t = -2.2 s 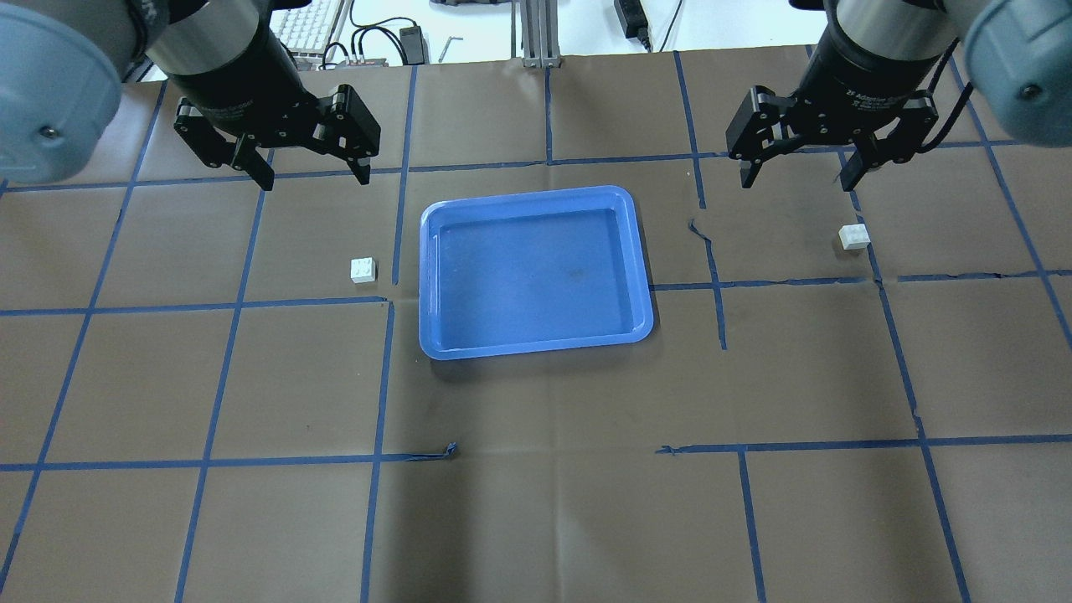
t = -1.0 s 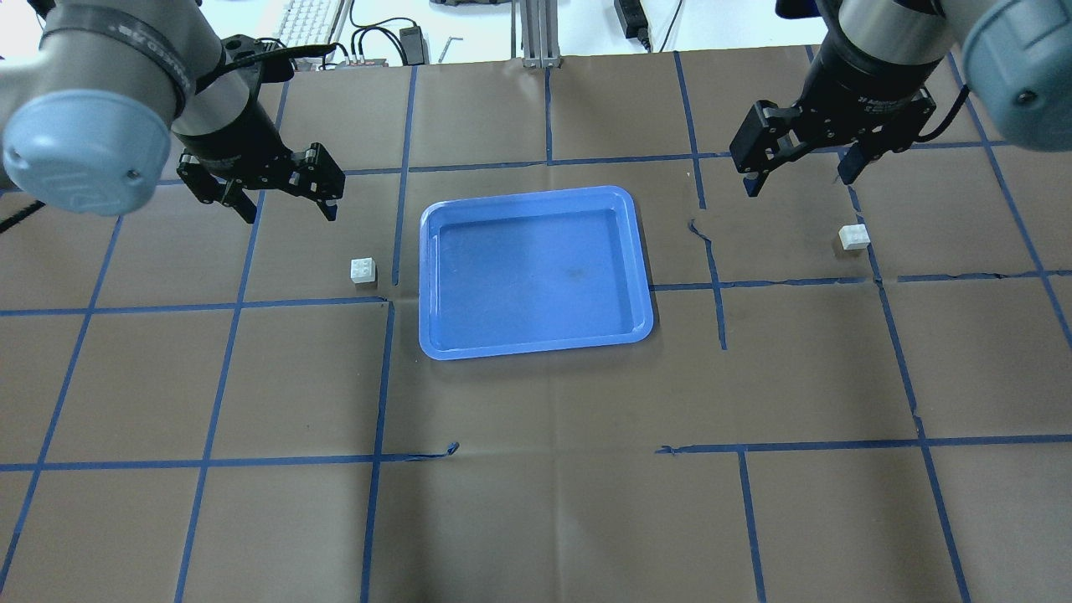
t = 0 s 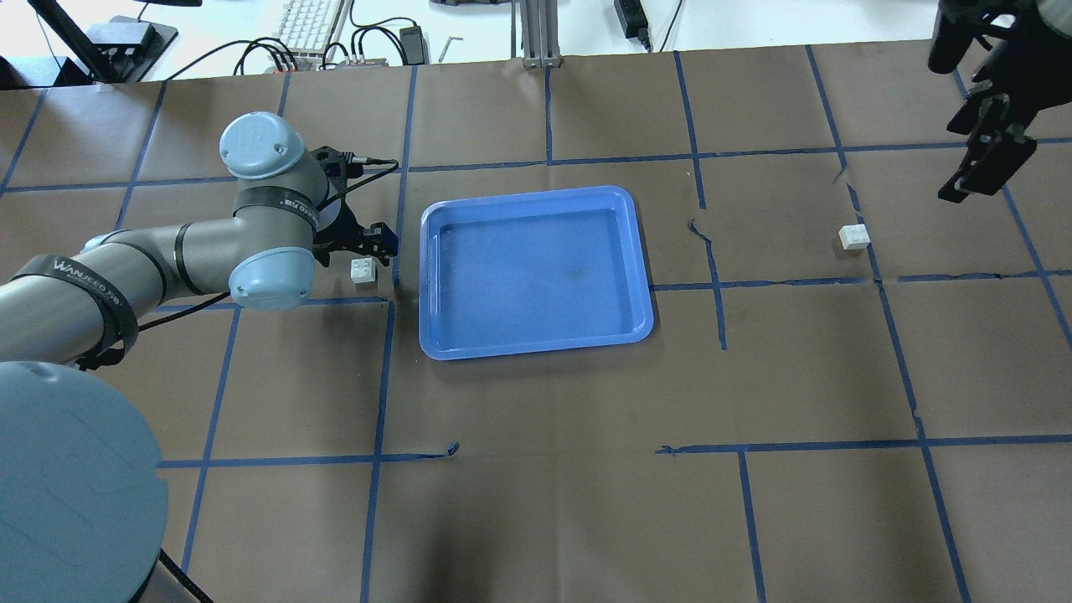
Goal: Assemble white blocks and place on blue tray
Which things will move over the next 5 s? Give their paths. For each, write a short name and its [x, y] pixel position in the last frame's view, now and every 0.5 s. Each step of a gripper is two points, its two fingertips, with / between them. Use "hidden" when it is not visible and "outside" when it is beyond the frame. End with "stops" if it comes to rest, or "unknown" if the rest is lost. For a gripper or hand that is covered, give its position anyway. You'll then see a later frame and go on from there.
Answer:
white block: [364, 270] [373, 263] [383, 255] [412, 251] hidden hidden hidden hidden [524, 290] stops
white block: [854, 236] [854, 236] [854, 236] [854, 236] [854, 236] [854, 235] [852, 233] [851, 230] [851, 206] [806, 191] [707, 197]
robot's left gripper: [329, 260]/[382, 259] [348, 267]/[373, 267] [360, 253]/[380, 256] [434, 241]/[448, 256] [496, 254]/[502, 275] [520, 268]/[523, 288] [525, 277]/[528, 298] [523, 258]/[529, 308] [497, 229]/[507, 290] [394, 223]/[424, 286] [290, 219]/[343, 272]
robot's right gripper: [946, 198]/[956, 136] [966, 204]/[944, 143] [920, 224]/[903, 169] [882, 253]/[867, 203] [871, 268]/[855, 220] [870, 264]/[856, 219] [864, 253]/[855, 219] [862, 240]/[857, 221] [866, 218]/[862, 199] [821, 198]/[818, 178] [712, 205]/[710, 186]

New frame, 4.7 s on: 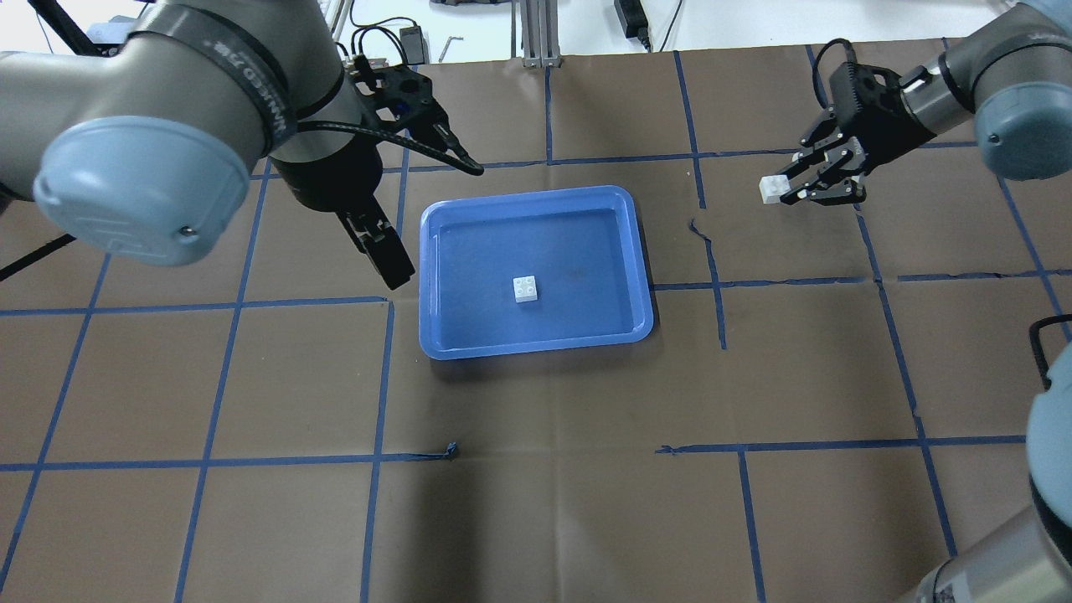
white block: [774, 189] [656, 203] [584, 245] [561, 272] [551, 281] [546, 285] stops
robot's left gripper: [352, 222]/[393, 280] [255, 212]/[320, 257] [232, 201]/[321, 204] [227, 204]/[319, 188] [224, 202]/[316, 185] stops
robot's right gripper: [778, 201]/[775, 181] [666, 214]/[666, 194] [590, 257]/[593, 236] [565, 284]/[566, 264] [557, 292]/[558, 272] [553, 295]/[553, 275] stops

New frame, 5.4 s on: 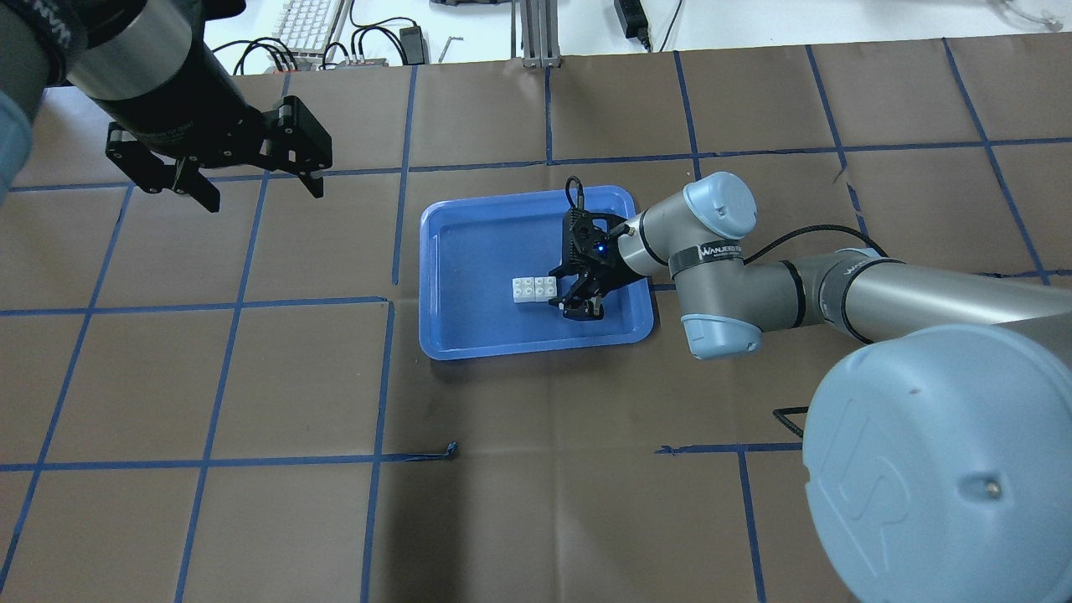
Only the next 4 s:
robot's right gripper: [553, 304]/[553, 277] [553, 303]/[554, 269] [556, 265]/[560, 211] [580, 237]/[587, 182] [635, 235]/[650, 179] [674, 220]/[713, 173] [699, 190]/[764, 160] [727, 179]/[812, 162] [745, 185]/[831, 172]

